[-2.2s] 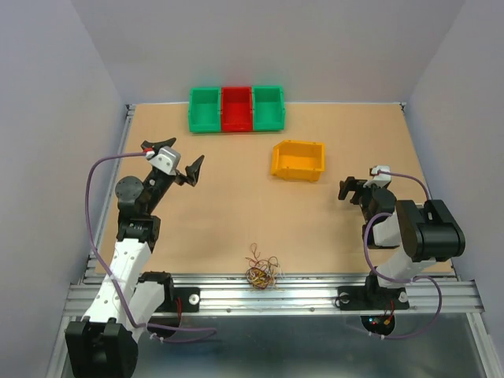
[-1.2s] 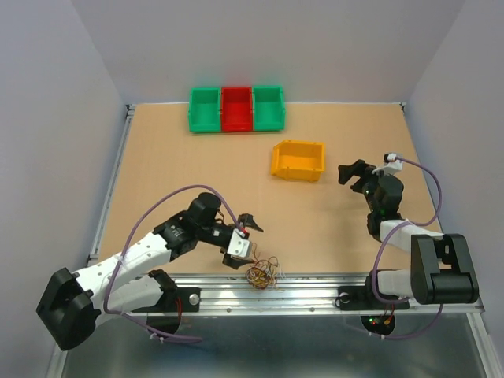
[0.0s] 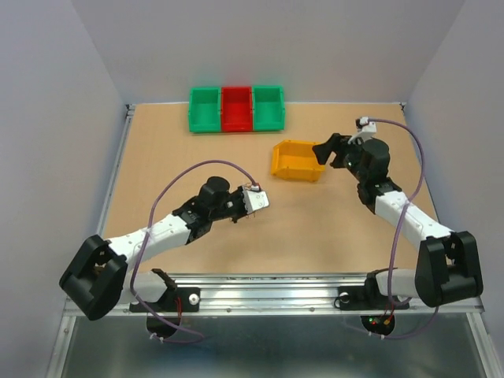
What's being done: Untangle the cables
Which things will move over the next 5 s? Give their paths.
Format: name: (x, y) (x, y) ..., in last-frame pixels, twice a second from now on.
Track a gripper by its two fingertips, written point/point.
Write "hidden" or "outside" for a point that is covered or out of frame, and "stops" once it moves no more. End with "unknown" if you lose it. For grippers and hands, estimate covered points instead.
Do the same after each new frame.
yellow plastic bin: (298, 160) (299, 160) (304, 161) (309, 161) stops
tangled multicoloured cable bundle: (246, 204) (241, 206) (241, 206) (241, 206) (241, 206) (238, 204) (233, 199) (230, 195) stops
thin dark brown cable: (244, 204) (238, 205) (238, 205) (238, 205) (238, 205) (235, 202) (230, 197) (227, 194) stops
thin white cable: (246, 204) (241, 204) (241, 204) (241, 204) (241, 204) (238, 202) (233, 198) (230, 194) stops
robot's left gripper: (256, 203)/(256, 203) (243, 182)/(247, 190) (239, 176)/(246, 186) (232, 167)/(243, 183) (226, 169)/(239, 190) (223, 180)/(234, 196) (226, 187)/(226, 187) (227, 182)/(227, 182) (227, 181)/(227, 181) (225, 177)/(225, 177) (225, 175)/(225, 175)
robot's right gripper: (313, 146)/(331, 146) (296, 155)/(313, 154) (307, 149)/(325, 151) (319, 148)/(339, 150) (275, 181)/(291, 174) (250, 203)/(259, 196) (251, 192)/(251, 192) (246, 190)/(263, 181) (240, 200)/(251, 190) (242, 195)/(242, 194) (239, 196)/(246, 188)

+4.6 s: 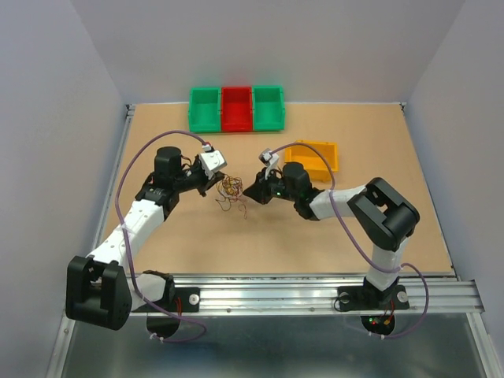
tangled multicoloured cable bundle: (231, 191) (232, 193) (233, 193) (235, 184) (230, 173) (229, 180) (234, 189) (231, 195) (227, 204) (227, 188) (249, 185)
thin dark brown cable: (228, 191) (229, 193) (229, 192) (223, 180) (206, 164) (210, 169) (224, 181) (225, 188) (221, 194) (210, 175) (199, 165)
thin white cable: (230, 191) (231, 193) (232, 192) (235, 184) (235, 176) (233, 186) (233, 196) (229, 203) (222, 211) (227, 187) (247, 177)
robot's left gripper: (225, 176)/(225, 176) (225, 175)/(225, 175) (229, 182)/(229, 182) (195, 159)/(195, 159) (176, 151)/(176, 151) (182, 150)/(182, 150) (210, 162)/(210, 162) (220, 171)/(220, 171) (222, 174)/(222, 174) (211, 165)/(211, 165) (166, 153)/(166, 153)
robot's right gripper: (242, 193)/(243, 193) (239, 197)/(246, 188) (236, 200)/(238, 197) (254, 185)/(254, 185) (286, 180)/(286, 180) (289, 187)/(289, 187) (265, 217)/(272, 206) (245, 207)/(255, 192) (231, 203)/(240, 190) (238, 195)/(238, 195) (276, 182)/(276, 182)

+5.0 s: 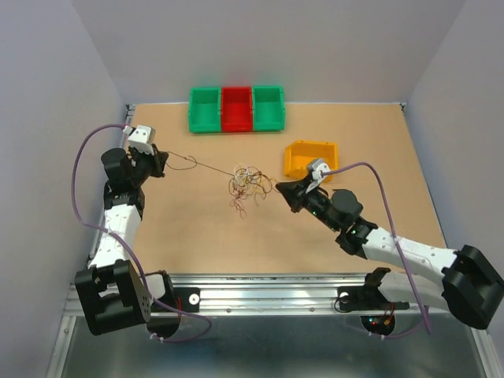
tangled multicoloured cable bundle: (249, 185) (264, 203) (271, 215) (267, 204) (264, 188) (267, 182) (270, 176) (278, 189) (267, 206) (268, 221) (269, 224)
thin dark brown cable: (199, 165) (221, 185) (245, 198) (257, 193) (251, 183) (241, 175) (232, 167) (208, 155) (187, 153) (191, 129) (199, 110)
thin white cable: (247, 177) (256, 199) (262, 214) (260, 203) (260, 187) (263, 179) (267, 172) (272, 185) (261, 200) (266, 215) (270, 218)
robot's left gripper: (166, 153)/(166, 153) (176, 149)/(176, 149) (198, 154)/(213, 168) (228, 173)/(238, 191) (236, 180)/(242, 197) (241, 186)/(241, 188) (229, 171)/(229, 171) (186, 149)/(186, 149) (178, 144)/(178, 144) (182, 128)/(182, 128) (195, 92)/(195, 92)
robot's right gripper: (276, 182)/(276, 182) (283, 193)/(283, 193) (277, 203)/(277, 203) (272, 194)/(272, 194) (266, 169)/(266, 169) (261, 167)/(261, 167) (294, 159)/(294, 159) (356, 165)/(356, 165) (304, 181)/(304, 181) (270, 200)/(278, 192) (265, 195)/(274, 186)

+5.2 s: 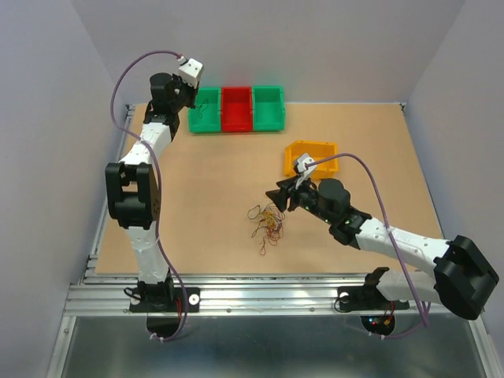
tangled multicoloured cable bundle: (269, 224) (269, 224) (269, 224) (269, 224) (269, 224) (269, 224) (269, 224) (269, 224) (269, 224) (267, 213) (247, 183)
thin white cable: (270, 218) (270, 218) (270, 218) (270, 218) (270, 218) (270, 218) (270, 218) (270, 218) (270, 218) (267, 209) (244, 180)
robot's left gripper: (198, 86)/(198, 86) (213, 105)/(213, 105) (219, 110)/(219, 110) (214, 111)/(214, 111) (202, 110)/(213, 115) (201, 123)/(218, 134) (228, 172)/(241, 189) (242, 186)/(250, 203) (253, 207)/(256, 218) (247, 197)/(247, 197) (218, 166)/(218, 166)
robot's right gripper: (265, 192)/(274, 184) (266, 188)/(276, 181) (267, 187)/(277, 180) (266, 188)/(276, 182) (265, 189)/(275, 182) (268, 198)/(282, 190) (265, 201)/(276, 195) (266, 192)/(266, 192) (267, 184)/(267, 184) (285, 180)/(285, 180) (304, 177)/(304, 177)

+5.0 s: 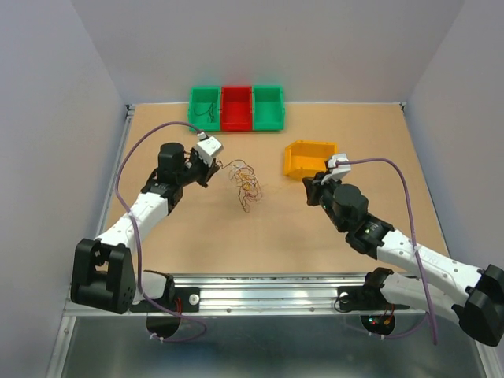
tangled multicoloured cable bundle: (247, 183) (235, 171) (235, 182) (241, 194) (244, 201) (245, 205) (247, 201) (250, 200) (252, 199) (258, 188) (260, 192)
thin white cable: (244, 180) (233, 168) (234, 178) (240, 190) (244, 196) (244, 198) (246, 196) (248, 194) (246, 191) (230, 173) (221, 169)
robot's left gripper: (218, 166)/(218, 166) (184, 152)/(184, 152) (206, 160)/(206, 160) (229, 176)/(229, 176) (232, 183)/(232, 183) (235, 188)/(235, 188) (227, 175)/(238, 193) (226, 165)/(238, 186) (236, 176)/(236, 176) (181, 150)/(181, 150) (155, 140)/(155, 140)
robot's right gripper: (304, 177)/(304, 177) (317, 178)/(317, 178) (295, 193)/(297, 191) (262, 212)/(273, 198) (250, 202)/(259, 190) (246, 193)/(253, 185) (250, 180)/(250, 180) (251, 178)/(251, 178) (254, 180)/(254, 180) (287, 172)/(287, 172) (317, 173)/(317, 173)

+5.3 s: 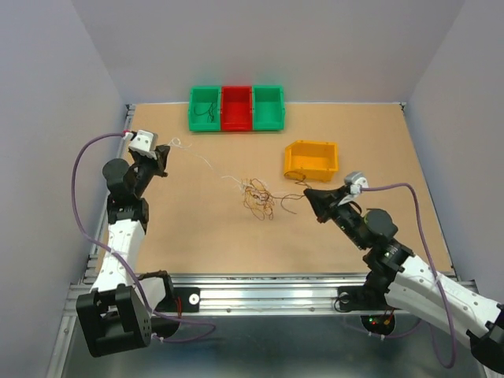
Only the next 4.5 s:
tangled multicoloured cable bundle: (261, 198) (249, 212) (237, 219) (233, 222) (234, 222) (236, 218) stops
thin white cable: (217, 171) (219, 181) (223, 190) (224, 193) (223, 185) (199, 128) (208, 93) (209, 91) (225, 82) (234, 95)
robot's left gripper: (169, 146)/(169, 146) (195, 153)/(195, 153) (209, 163)/(209, 163) (212, 167)/(212, 167) (210, 156)/(210, 156) (171, 42)/(171, 42) (175, 37)/(175, 37) (201, 62)/(201, 62) (212, 63)/(212, 63) (227, 80)/(227, 80)
robot's right gripper: (303, 190)/(303, 190) (273, 210)/(278, 203) (261, 211)/(270, 196) (239, 199)/(248, 184) (215, 199)/(220, 183) (212, 203)/(214, 197) (221, 205)/(227, 192) (236, 192)/(245, 181) (243, 184)/(254, 175) (251, 180)/(263, 172)

